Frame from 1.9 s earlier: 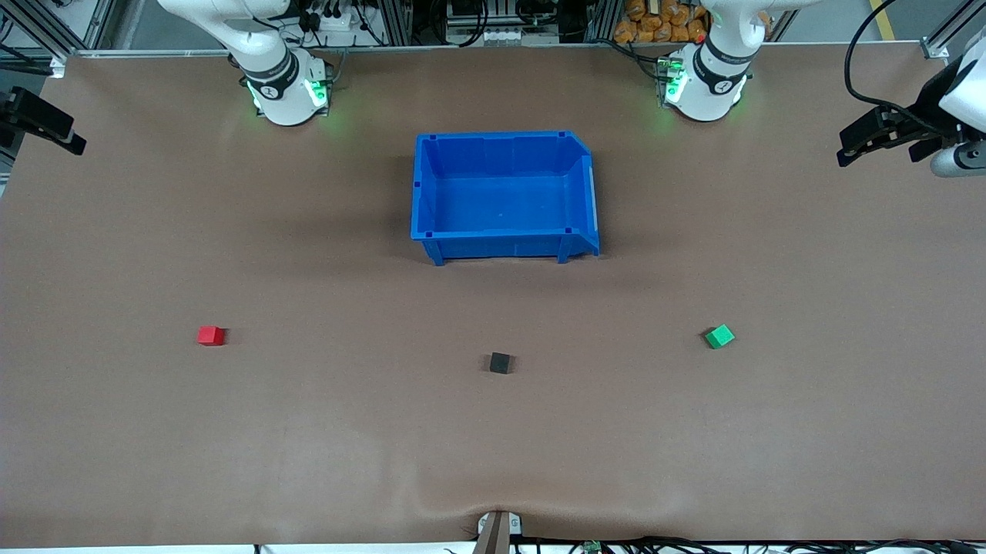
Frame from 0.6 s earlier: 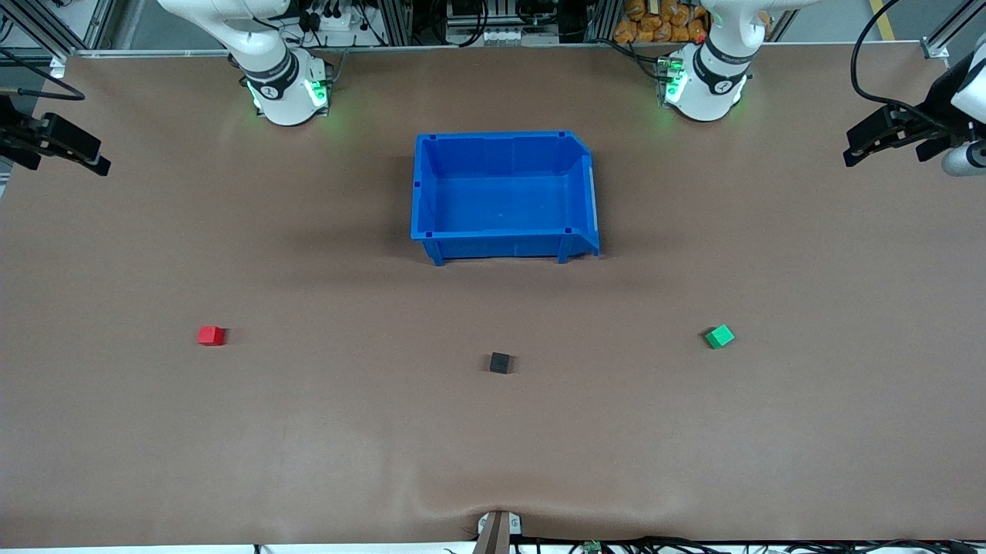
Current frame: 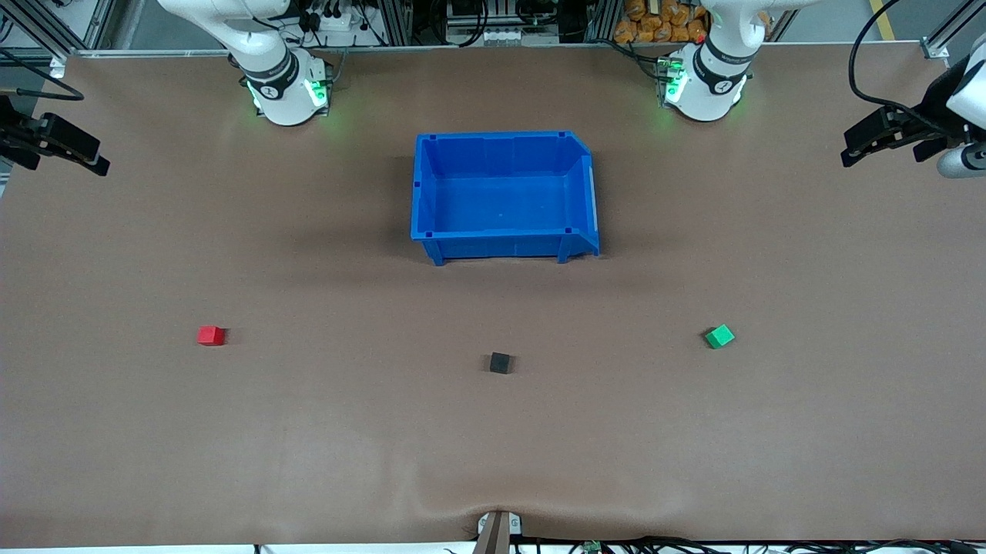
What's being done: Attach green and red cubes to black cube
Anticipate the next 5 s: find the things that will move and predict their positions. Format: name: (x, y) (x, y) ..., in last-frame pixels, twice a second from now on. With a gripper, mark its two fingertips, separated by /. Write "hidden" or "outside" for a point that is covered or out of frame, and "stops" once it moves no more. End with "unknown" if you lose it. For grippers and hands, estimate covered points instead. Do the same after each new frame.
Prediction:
left gripper: (109, 163)/(105, 174) (111, 160)/(106, 172) (114, 163)/(111, 176) (119, 172)/(116, 184) (124, 180)/(121, 192) (131, 190)/(128, 202) (138, 199)/(134, 210) (144, 211)/(141, 222) (150, 220)/(148, 230) (157, 230)/(154, 239) (159, 237)/(156, 247)
right gripper: (841, 152)/(844, 166) (837, 156)/(841, 168) (835, 172)/(838, 184) (810, 210)/(814, 224) (786, 249)/(790, 264) (746, 286)/(752, 300) (724, 312)/(730, 324) (717, 326)/(725, 338) (712, 337)/(719, 351) stops

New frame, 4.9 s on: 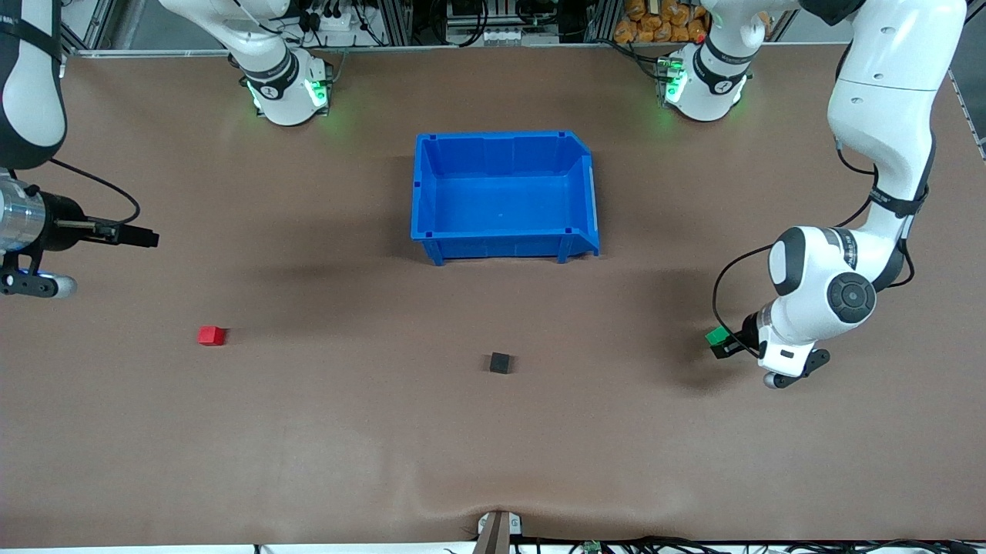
green cube: (719, 337) (718, 344) (715, 351) (669, 363) (619, 368) (572, 373) (556, 373) (542, 372) (528, 371) (524, 366) (521, 361)
left gripper: (159, 235)/(156, 246) (165, 246)/(163, 256) (171, 256)/(170, 265) (178, 265)/(176, 274) (183, 275)/(181, 285) (193, 285)/(190, 295) (197, 293)/(194, 303) (201, 300)/(198, 310) (205, 307)/(202, 318) (210, 316)/(207, 327) (215, 324)/(211, 335)
right gripper: (712, 340)/(719, 357) (715, 342)/(719, 362) (717, 343)/(718, 367) (676, 353)/(672, 377) (630, 357)/(623, 380) (583, 363)/(576, 386) (565, 362)/(559, 385) (549, 361)/(545, 384) (534, 360)/(531, 383) (529, 355)/(528, 378) (525, 350)/(525, 373)

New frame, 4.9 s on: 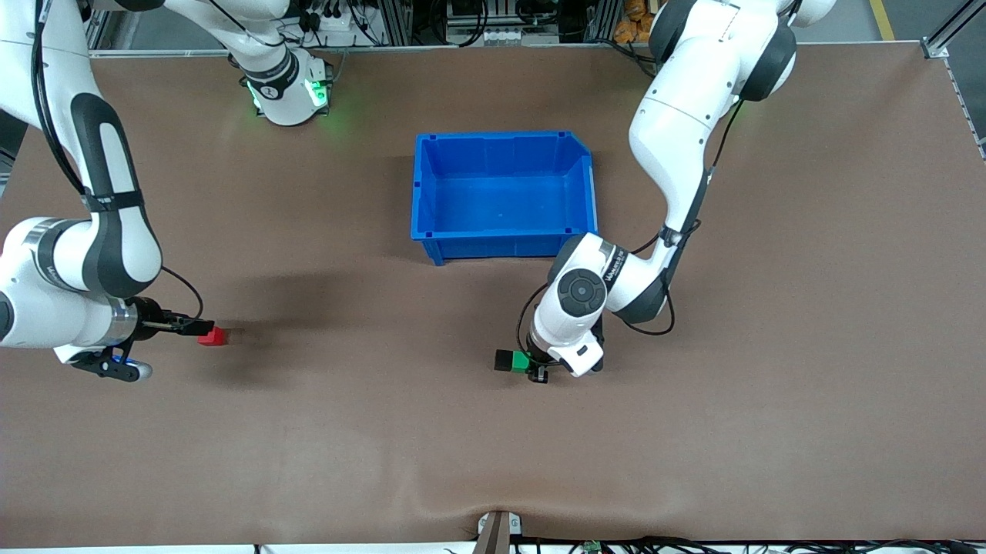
green cube: (521, 362) (521, 352) (517, 347) stops
left gripper: (214, 323)/(211, 334) (217, 328)/(214, 340) (217, 332)/(216, 343) (223, 335)/(221, 346) (220, 336)/(218, 346) (222, 334)/(221, 345) (225, 335)/(223, 345) (223, 336)/(222, 346) (222, 337)/(220, 348) (224, 338)/(222, 349) (231, 335)/(227, 350)
right gripper: (525, 351)/(525, 374) (525, 342)/(525, 365) (521, 336)/(521, 359) (518, 333)/(521, 359) (548, 345)/(549, 366) (620, 329)/(631, 344) (721, 275)/(733, 288) (779, 229)/(787, 242) (821, 192)/(825, 206) (841, 175)/(846, 189) (843, 171)/(848, 185)

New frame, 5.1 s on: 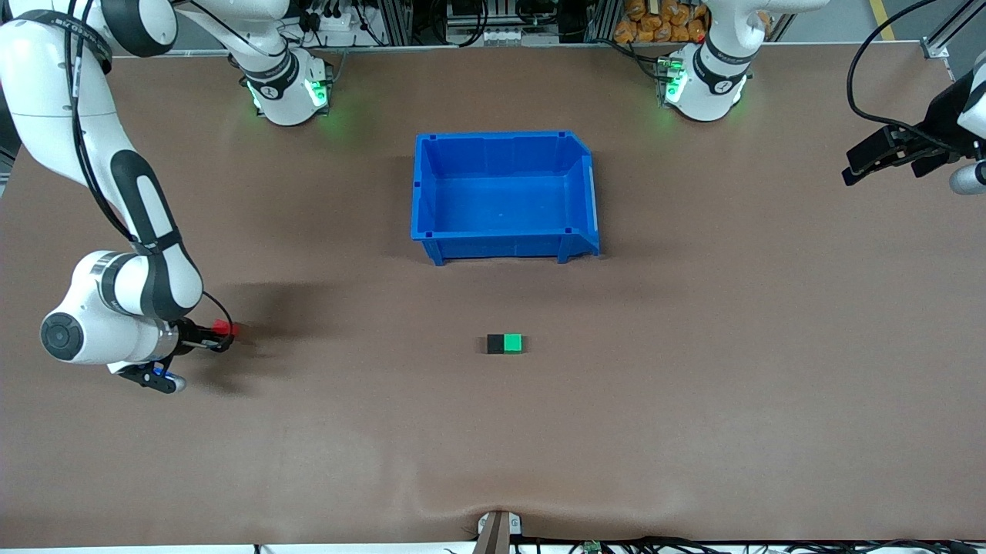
red cube: (223, 331) (236, 331) (241, 331) (246, 331) (253, 330) (273, 330) (292, 332) (307, 332) (317, 334) (328, 334) (336, 334)
left gripper: (233, 334)/(228, 349) (242, 332)/(236, 351) (249, 331)/(242, 352) (254, 330)/(248, 352) (259, 327)/(253, 351) (275, 325)/(274, 349) (290, 323)/(293, 348) (302, 323)/(307, 348) (311, 324)/(316, 349) (322, 325)/(328, 349) (330, 325)/(336, 349)
right gripper: (843, 171)/(847, 185) (840, 174)/(844, 188) (837, 171)/(842, 183) (834, 166)/(838, 180) (829, 164)/(834, 177) (825, 161)/(829, 174) (823, 156)/(827, 168) (820, 153)/(824, 165) stops

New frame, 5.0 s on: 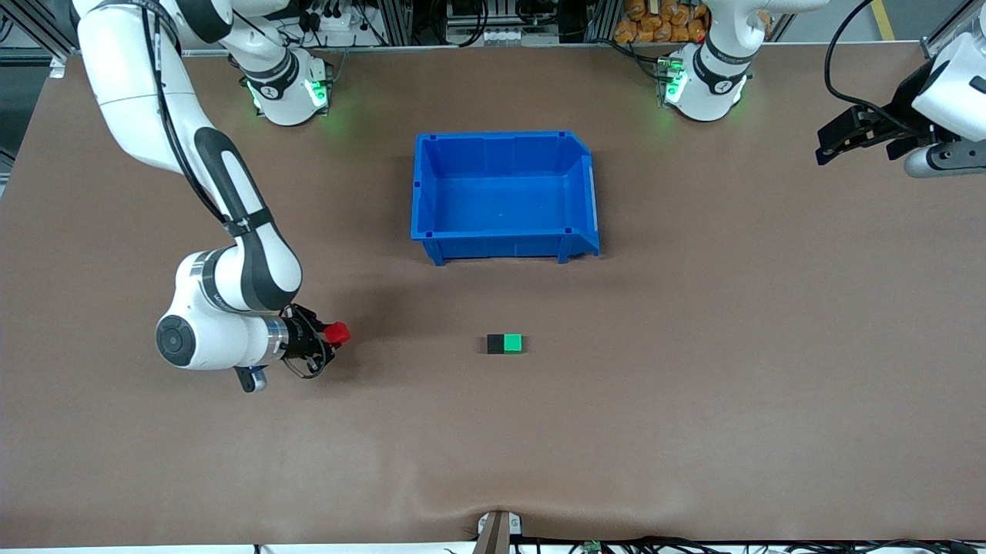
red cube: (336, 334) (350, 336) (358, 337) (369, 337) (382, 338) (395, 339) (408, 340) (422, 340) (442, 341) (453, 344) (461, 343)
left gripper: (330, 325)/(336, 349) (344, 326)/(350, 349) (353, 328)/(358, 351) (364, 328)/(369, 351) (377, 328)/(381, 351) (390, 329)/(394, 352) (404, 329)/(407, 352) (419, 329)/(421, 352) (439, 331)/(441, 354) (450, 333)/(451, 357) (458, 333)/(459, 356)

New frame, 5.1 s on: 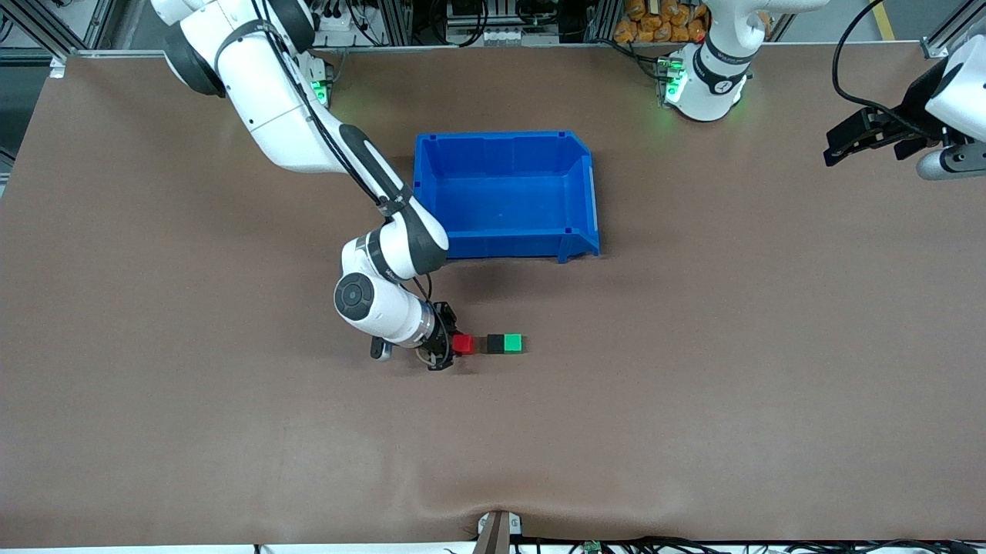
left gripper: (459, 332)/(461, 356) (465, 332)/(467, 356) (470, 332)/(471, 355) (473, 331)/(475, 354) (478, 323)/(474, 362) (475, 325)/(471, 366) (473, 327)/(468, 370) (471, 329)/(466, 373) (464, 330)/(460, 375) (453, 333)/(448, 379) (442, 338)/(435, 386)

